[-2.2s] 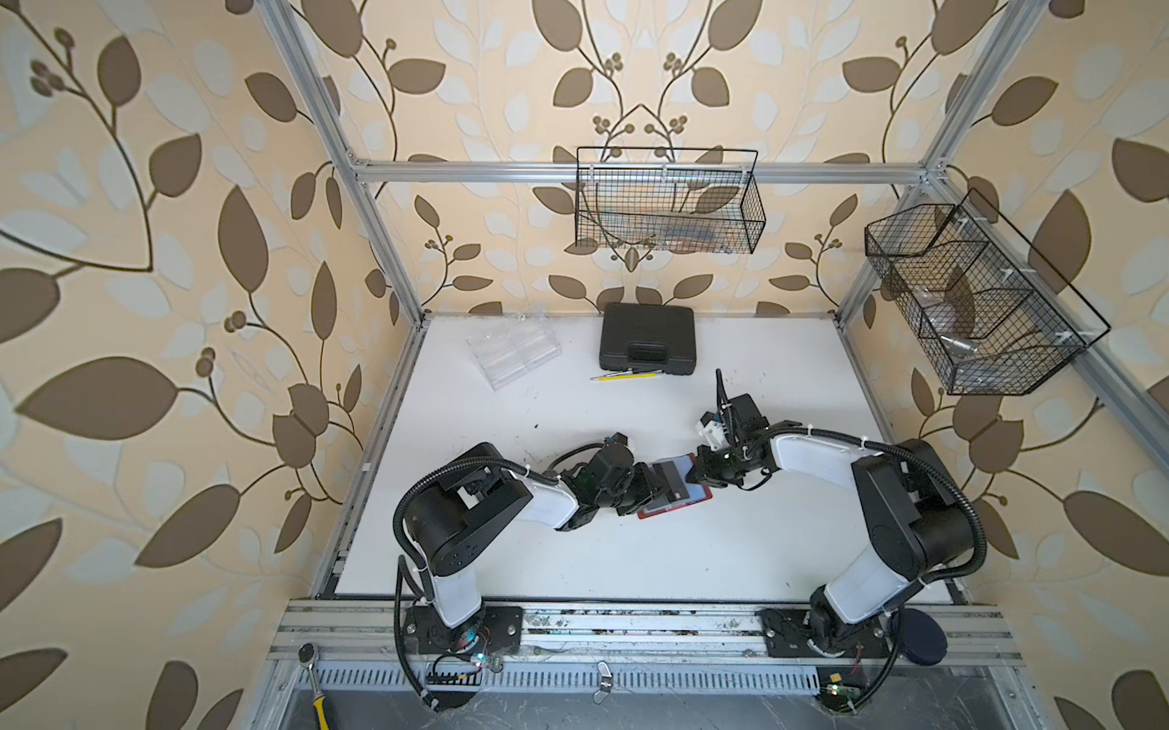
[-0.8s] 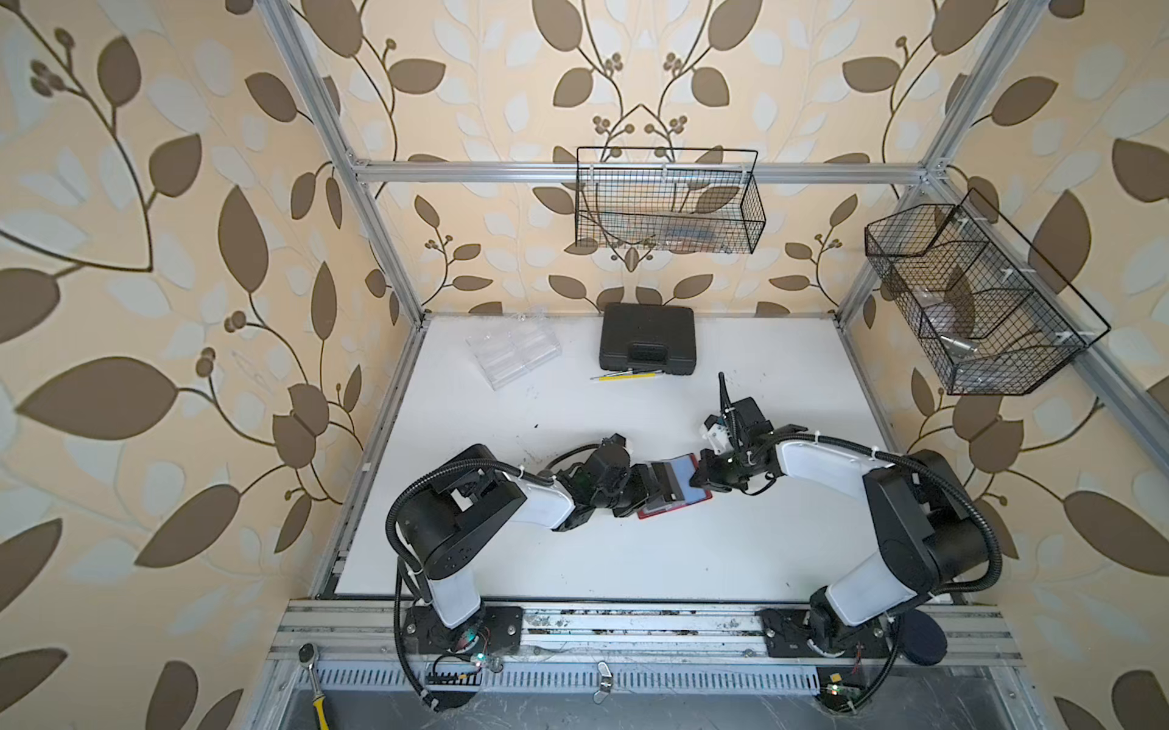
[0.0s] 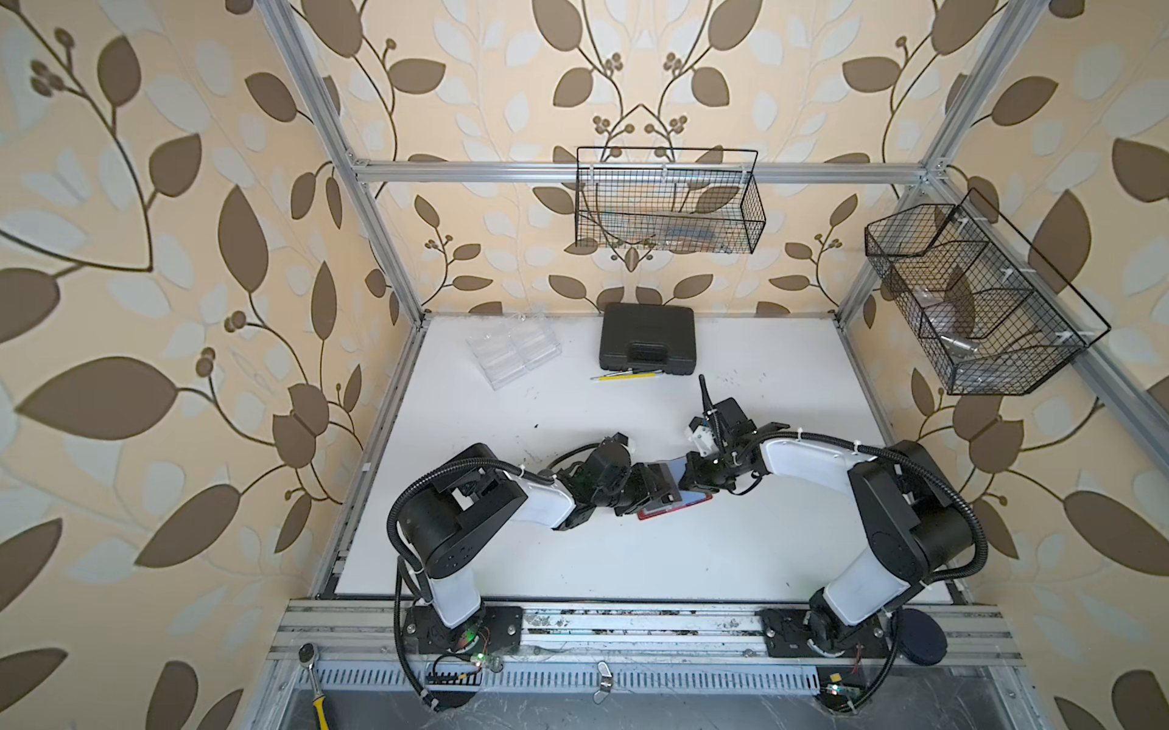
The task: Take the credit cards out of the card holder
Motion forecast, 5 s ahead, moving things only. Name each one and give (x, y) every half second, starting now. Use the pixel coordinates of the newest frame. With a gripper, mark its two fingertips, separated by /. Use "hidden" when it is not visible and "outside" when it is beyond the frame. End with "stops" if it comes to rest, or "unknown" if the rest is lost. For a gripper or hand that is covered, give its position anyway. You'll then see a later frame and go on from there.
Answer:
black credit card: (659, 482) (658, 482) (650, 466) (656, 427) (668, 415) (679, 412) (688, 410) (696, 407) (701, 405) (689, 402) (678, 400)
robot's left gripper: (663, 492)/(670, 488) (667, 492)/(667, 491) (653, 475)/(654, 475) (653, 443)/(653, 443) (671, 417)/(672, 416) (680, 426)/(680, 425) (689, 430)/(689, 429) (690, 433)/(694, 428) (701, 423)/(706, 415) (707, 417)/(707, 417) (679, 414)/(679, 414)
robot's right gripper: (679, 486)/(682, 487) (680, 486)/(682, 487) (678, 468)/(695, 473) (681, 417)/(696, 433) (683, 402)/(689, 417) (682, 399)/(685, 408) (682, 401)/(683, 405) (687, 402)/(687, 403) (700, 386)/(700, 387) (701, 385)/(701, 386) (721, 365)/(730, 378)

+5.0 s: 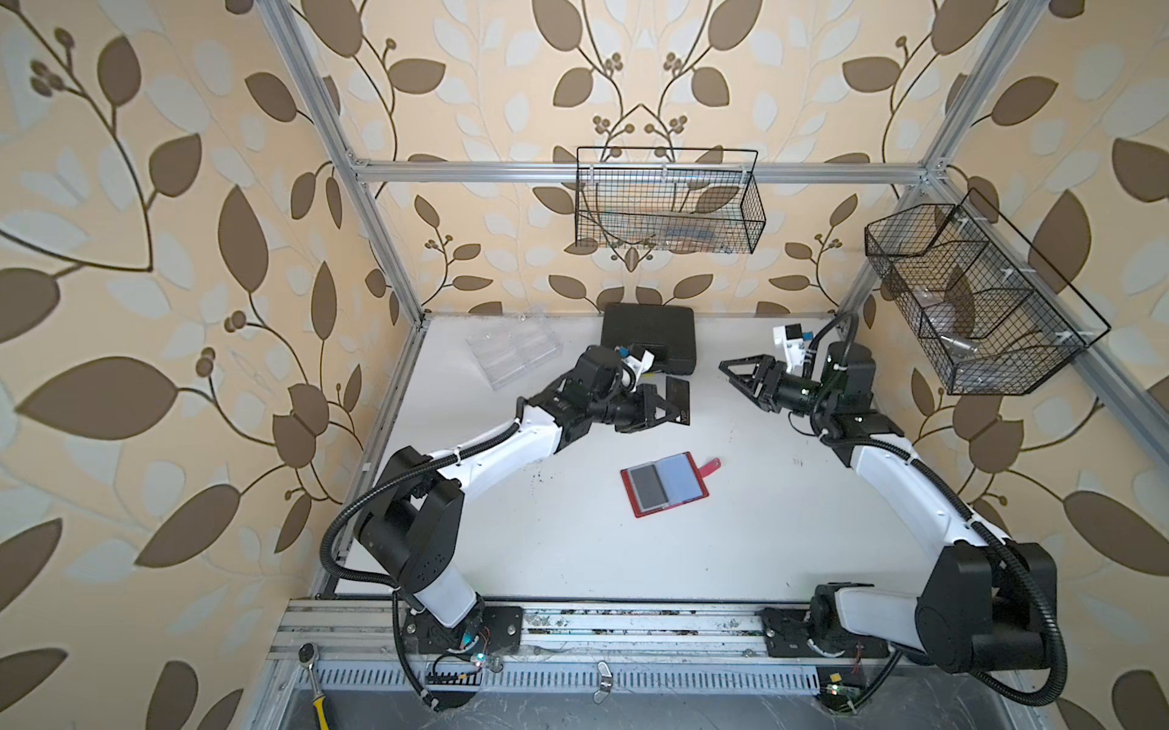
black credit card: (678, 400) (661, 444) (660, 456) (666, 459) stops
robot's left gripper: (679, 414)/(679, 414) (652, 458)/(652, 459) (649, 468)/(650, 469) (654, 467)/(655, 468) (658, 472)/(658, 473) (665, 477)/(666, 478) (660, 473)/(660, 474) (656, 464)/(666, 481) (664, 450)/(672, 462) (672, 463)/(673, 463) (672, 463)/(672, 463)
robot's right gripper: (721, 365)/(730, 378) (707, 394)/(718, 374) (683, 452)/(682, 429) (686, 456)/(686, 435) (688, 460)/(687, 434) (686, 459)/(685, 440) (688, 456)/(687, 455) (688, 457)/(688, 456) (689, 459)/(689, 458) (688, 455)/(688, 452) (688, 464)/(686, 444)

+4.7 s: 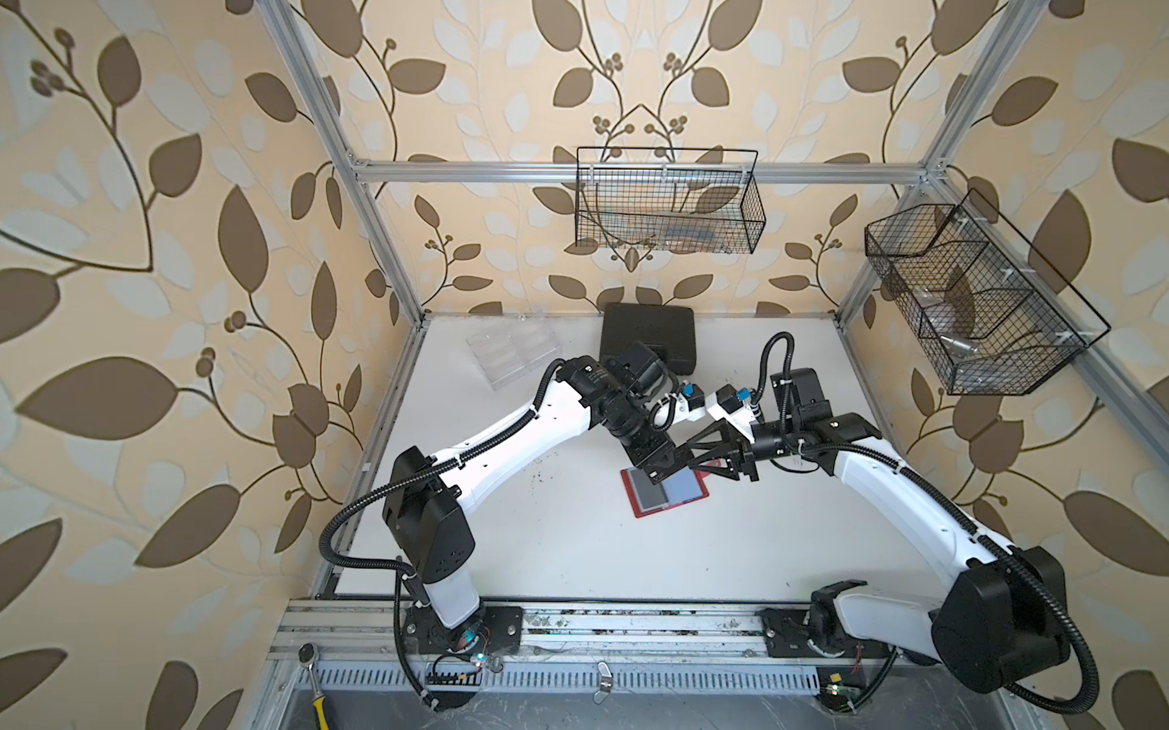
black credit card: (670, 462) (670, 460) (670, 461) (672, 464) (671, 463) (670, 460) (660, 448) (649, 436) stops
robot's left gripper: (671, 464)/(672, 465) (672, 461)/(673, 462) (674, 462)/(675, 462) (674, 465)/(674, 466) (669, 463)/(673, 474) (625, 405)/(656, 438) (478, 367)/(513, 353) (457, 364)/(479, 352) (469, 364)/(485, 355) stops
robot's right gripper: (689, 464)/(687, 445) (688, 463)/(686, 446) (686, 461)/(684, 448) (685, 460)/(684, 456) (684, 466)/(683, 465) (686, 458)/(686, 456) (677, 433)/(678, 432) (662, 433)/(663, 432) stops

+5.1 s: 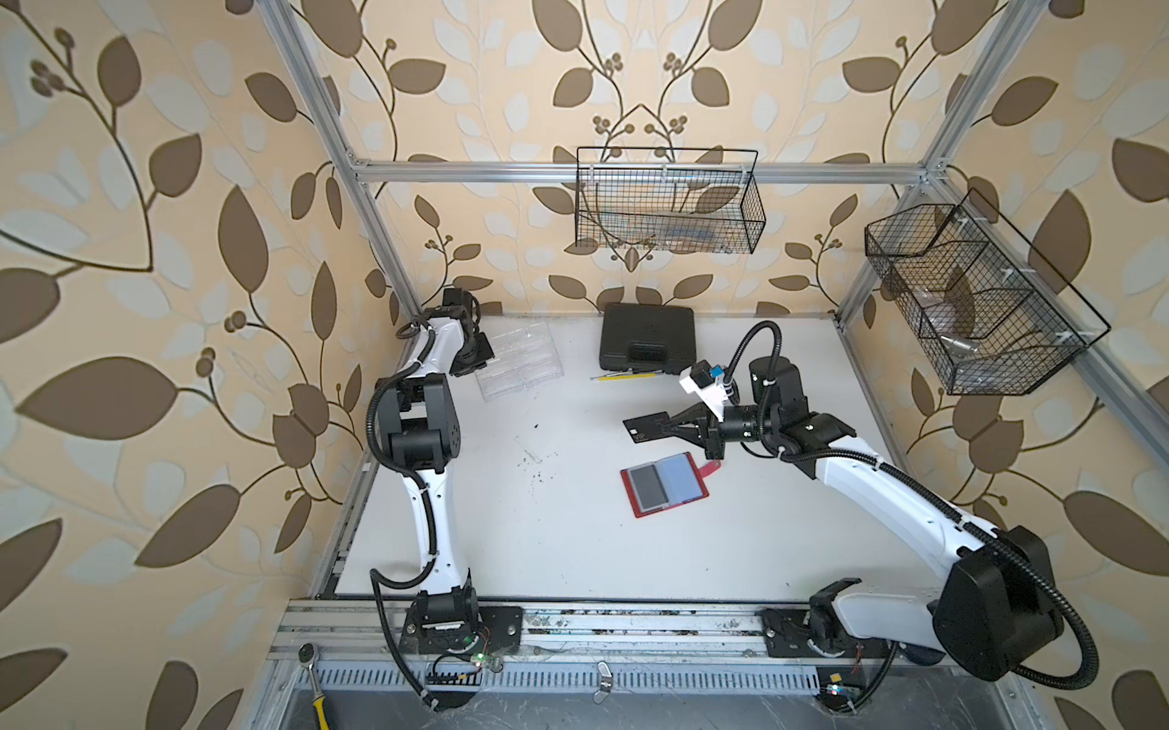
black credit card: (648, 427) (635, 386) (619, 384) (613, 385) (612, 385) (616, 389) (620, 392) stops
clear plastic card stand: (517, 361) (561, 401) (587, 419) (596, 422) (597, 422) stops
robot's left gripper: (477, 368)/(481, 366) (516, 403)/(521, 402) (543, 422)/(548, 421) (549, 421)/(554, 420) (551, 422)/(556, 421) stops
robot's right gripper: (662, 427)/(663, 426) (652, 384)/(652, 383) (629, 384)/(629, 383) (622, 385)/(623, 384) (622, 386)/(622, 385) (623, 388)/(623, 387) (623, 389)/(626, 381) (626, 383)/(628, 378) (625, 376)/(625, 375) (626, 378)/(626, 377) (627, 387)/(627, 386)

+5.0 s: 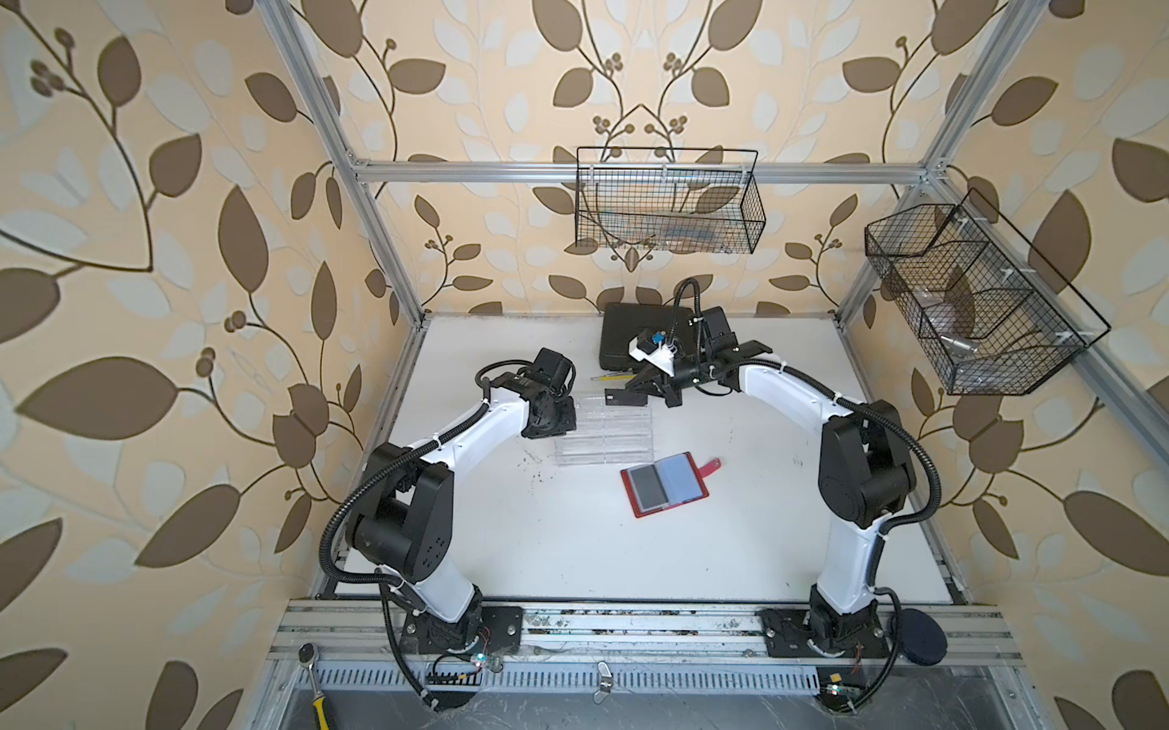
black credit card: (626, 396) (623, 405) (621, 405) (604, 396) (600, 383) stops
robot's left gripper: (558, 427)/(563, 426) (558, 428)/(562, 427) (555, 432)/(560, 431) (541, 429)/(545, 428) (549, 427)/(553, 424) (554, 438)/(558, 434) (554, 456)/(576, 432) (539, 405)/(583, 379) (542, 462)/(585, 455) (547, 492)/(585, 482) (557, 487)/(594, 477)
robot's right gripper: (627, 388)/(627, 387) (624, 399)/(624, 397) (623, 391)/(626, 374) (639, 340)/(651, 320) (667, 354)/(687, 335) (675, 384)/(695, 365) (681, 399)/(704, 377) (685, 431)/(713, 423) (649, 504)/(683, 498) (655, 494)/(688, 489) (652, 492)/(685, 487)

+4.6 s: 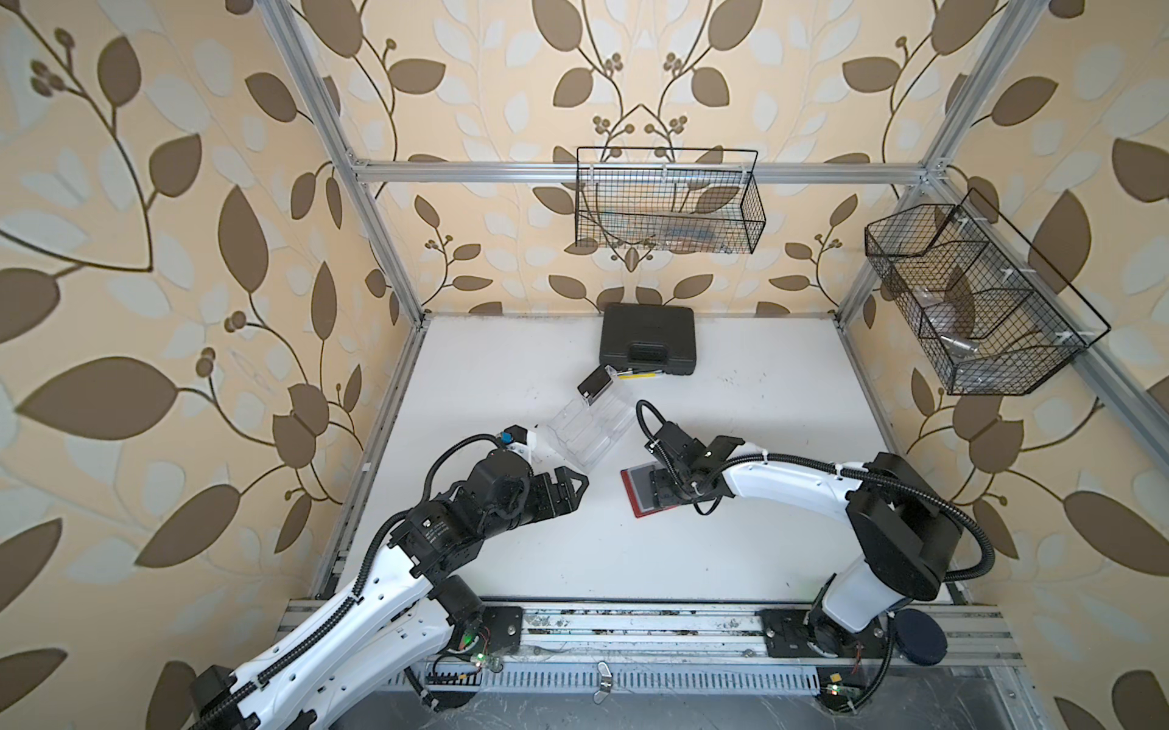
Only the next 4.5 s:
red card holder: (665, 484) (665, 484) (665, 484) (665, 484) (665, 484) (665, 484) (665, 484) (665, 484) (657, 485) (641, 488)
robot's left gripper: (549, 492)/(587, 482) (557, 487)/(594, 477) (554, 489)/(591, 480) (554, 489)/(590, 480) (553, 488)/(589, 480) (557, 488)/(592, 480) (585, 498)/(611, 484) (605, 513)/(625, 497) stops
robot's right gripper: (654, 494)/(687, 489) (652, 491)/(685, 487) (643, 485)/(676, 479) (636, 496)/(666, 488) (641, 499)/(663, 492) (649, 493)/(661, 490) (668, 474)/(683, 473) (687, 472)/(695, 472) (687, 476)/(693, 476) (661, 480)/(665, 480)

